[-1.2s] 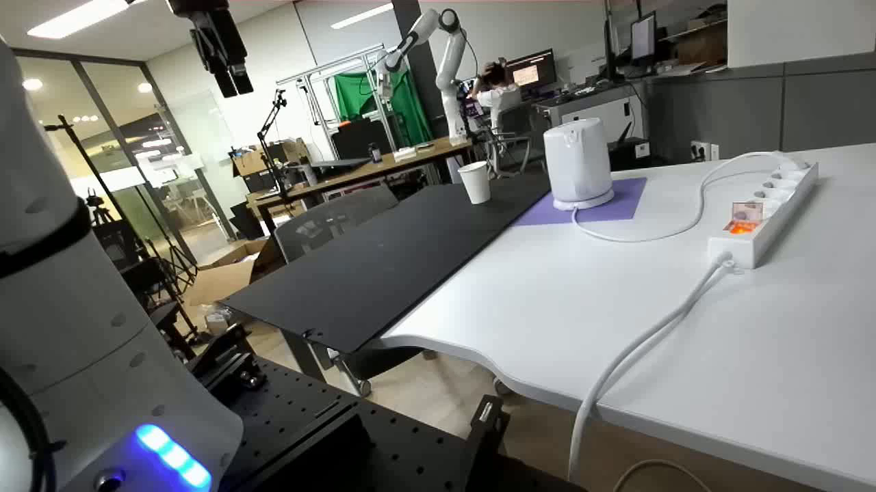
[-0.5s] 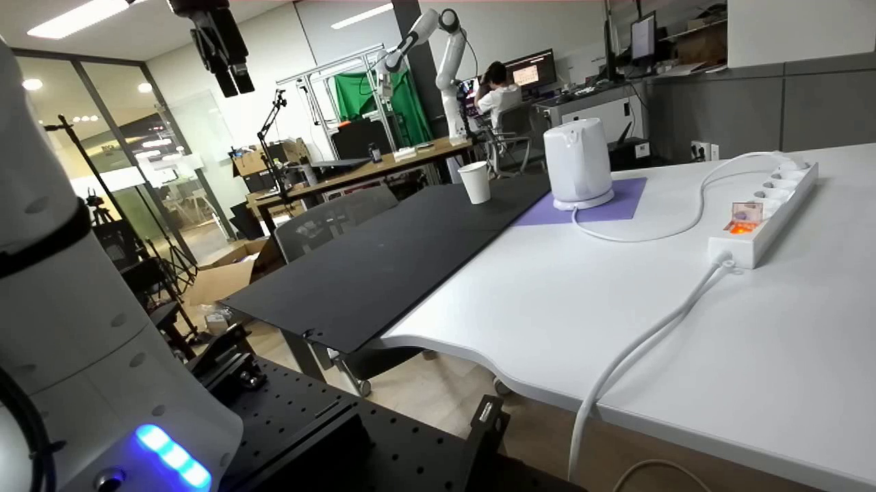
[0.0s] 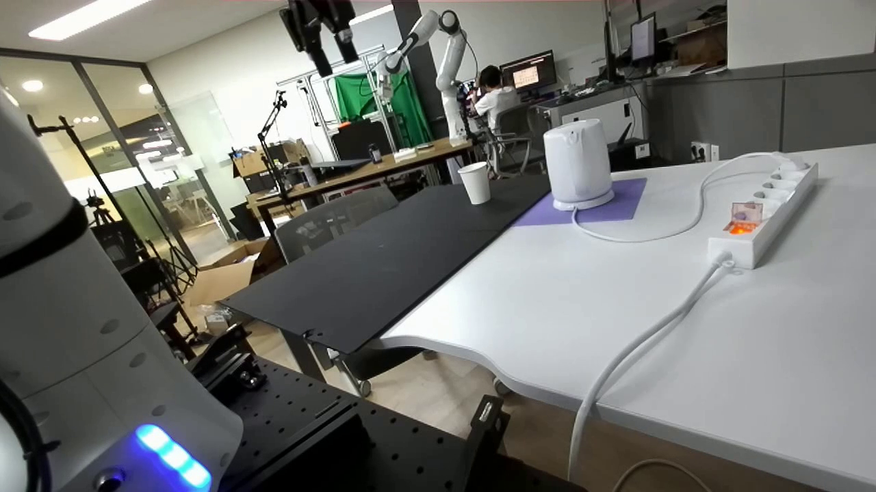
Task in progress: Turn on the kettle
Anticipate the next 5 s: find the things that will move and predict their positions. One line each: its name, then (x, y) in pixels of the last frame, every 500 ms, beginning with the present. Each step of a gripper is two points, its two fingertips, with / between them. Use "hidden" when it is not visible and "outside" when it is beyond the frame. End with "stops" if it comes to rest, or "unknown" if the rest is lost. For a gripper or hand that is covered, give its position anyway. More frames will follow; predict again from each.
gripper: (352, 58)/(327, 72) (465, 42)/(450, 50) (505, 28)/(505, 28) (503, 28)/(503, 28) (508, 31)/(507, 31) (541, 74)/(540, 75) (557, 118)/(557, 118) (576, 109)/(575, 109) (575, 120)/(575, 120) (576, 119)/(575, 119) (578, 128)/(578, 128)

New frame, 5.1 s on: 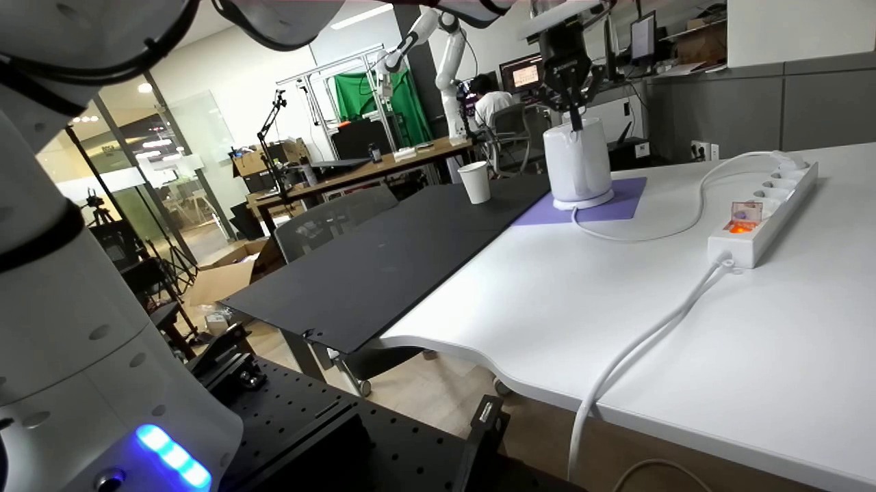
gripper: (579, 130)/(578, 130) (574, 142)/(574, 142) (575, 139)/(574, 139) (578, 135)/(578, 135) (575, 134)/(575, 135) (574, 135)/(573, 135) (575, 131)/(574, 131) (577, 129)/(577, 129) (551, 144)/(550, 144) (560, 120)/(559, 120) (573, 90)/(570, 91)

